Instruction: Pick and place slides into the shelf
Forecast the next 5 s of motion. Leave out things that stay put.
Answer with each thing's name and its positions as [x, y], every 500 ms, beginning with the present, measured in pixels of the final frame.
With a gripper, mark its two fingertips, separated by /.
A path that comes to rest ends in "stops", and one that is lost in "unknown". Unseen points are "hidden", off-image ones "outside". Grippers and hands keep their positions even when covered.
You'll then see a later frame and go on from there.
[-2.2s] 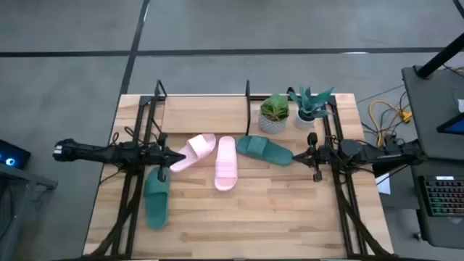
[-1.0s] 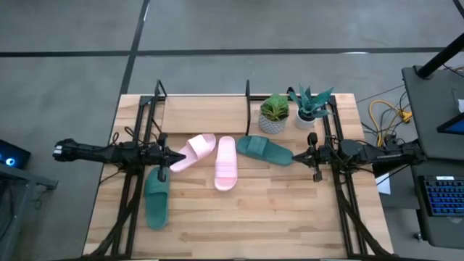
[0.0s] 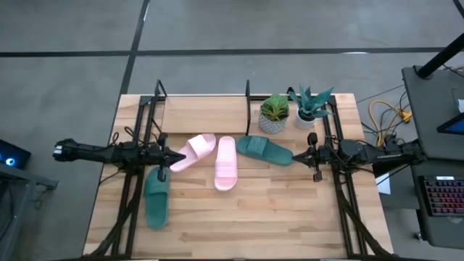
robot's left gripper: [186, 158]/[186, 158] [186, 158]/[186, 158] [186, 158]/[186, 158] [186, 158]/[186, 158] [186, 158]/[186, 158] [186, 157]/[186, 157] [185, 153]/[185, 153] [186, 146]/[186, 151] [185, 138]/[187, 150] [181, 130]/[186, 141] [182, 131]/[187, 142]
robot's right gripper: [292, 158]/[292, 158] [292, 158]/[292, 158] [292, 158]/[292, 158] [292, 158]/[292, 158] [292, 158]/[292, 158] [292, 156]/[292, 156] [295, 153]/[295, 153] [292, 153]/[293, 146] [284, 153]/[286, 144] [272, 152]/[272, 144] [267, 152]/[266, 147]

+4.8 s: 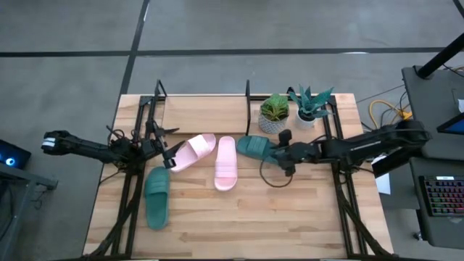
green slide sandal: [265, 150] [264, 150] [263, 150] [262, 148] [258, 148] [252, 149] [253, 148] [253, 146] [253, 146] [252, 145] [245, 144]
robot's left gripper: [182, 131]/[187, 142] [182, 131]/[187, 142] [182, 131]/[187, 142] [182, 131]/[187, 142] [183, 132]/[188, 143] [203, 137]/[206, 146] [222, 134]/[223, 143] [229, 133]/[229, 142] [229, 132]/[229, 141] [229, 137]/[229, 138] [224, 137]/[224, 138]
robot's right gripper: [270, 154]/[269, 148] [264, 148]/[263, 143] [259, 147]/[258, 142] [260, 140]/[260, 140] [258, 137]/[258, 137] [251, 136]/[251, 136] [252, 136]/[252, 136] [252, 135]/[252, 135] [251, 134]/[251, 134] [250, 134]/[250, 134] [257, 132]/[258, 127]

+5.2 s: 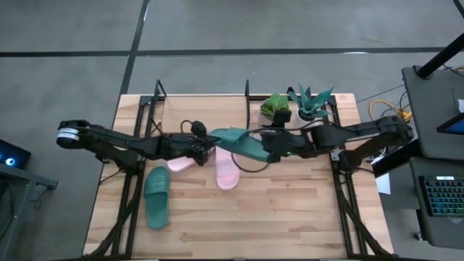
green slide sandal: [241, 144] [237, 142] [233, 141] [231, 141] [232, 140] [234, 128] [233, 113] [226, 104] [228, 107] [232, 111] [234, 114]
robot's left gripper: [220, 139]/[220, 140] [209, 137]/[209, 138] [208, 136]/[208, 137] [208, 135]/[209, 137] [208, 134]/[209, 137] [198, 114]/[204, 124] [191, 109]/[201, 122] [182, 108]/[192, 121] [178, 108]/[189, 121] [181, 109]/[191, 122] [185, 112]/[193, 125]
robot's right gripper: [261, 134]/[262, 127] [269, 156]/[268, 149] [262, 156]/[261, 145] [255, 154]/[254, 145] [252, 147]/[252, 145] [253, 138]/[253, 136] [249, 123]/[249, 121] [235, 117]/[236, 115] [234, 118]/[235, 116] [238, 120]/[238, 118] [237, 123]/[237, 119]

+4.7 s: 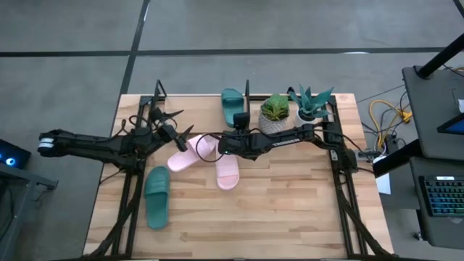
robot's left gripper: [182, 110]/[192, 123] [185, 113]/[194, 126] [187, 114]/[196, 127] [190, 117]/[198, 131] [190, 122]/[197, 136] stops
robot's right gripper: [238, 120]/[238, 118] [238, 128]/[238, 123] [239, 140]/[239, 131] [232, 135]/[231, 126] [230, 119]/[228, 110] [229, 114]/[227, 105] [232, 110]/[230, 101] [231, 109]/[230, 104] [231, 107]/[231, 107] [232, 105]/[232, 105] [235, 106]/[235, 105]

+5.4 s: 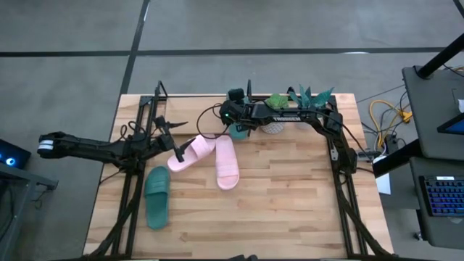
robot's left gripper: [187, 122]/[194, 136] [187, 122]/[194, 136] [187, 122]/[194, 136] [187, 122]/[194, 137] [187, 121]/[195, 135] [199, 127]/[204, 142] [184, 147]/[190, 162] [169, 185]/[178, 199] [158, 196]/[166, 209] [150, 190]/[157, 203] [148, 181]/[154, 193]
robot's right gripper: [235, 107]/[234, 104] [234, 110]/[233, 102] [229, 113]/[230, 104] [238, 136]/[238, 127] [261, 155]/[261, 148] [273, 145]/[274, 139] [274, 142]/[275, 136] stops

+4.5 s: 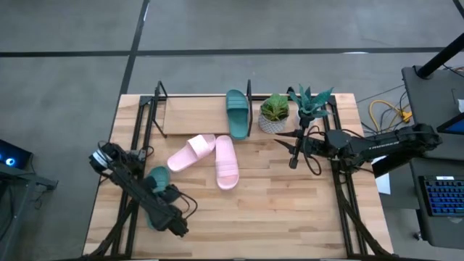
green slide sandal: [157, 197] [157, 197] [158, 196] [163, 198] [174, 201] [184, 186] [194, 144] [203, 114] [211, 105] [213, 109] [214, 110]
robot's left gripper: [150, 190]/[157, 203] [148, 181]/[154, 193] [154, 181]/[156, 186] [159, 187]/[159, 187] [172, 185]/[172, 185] [185, 186]/[185, 186] [201, 139]/[201, 139] [205, 101]/[205, 101] [205, 93]/[205, 93] [209, 98]/[209, 98] [211, 99]/[211, 99]

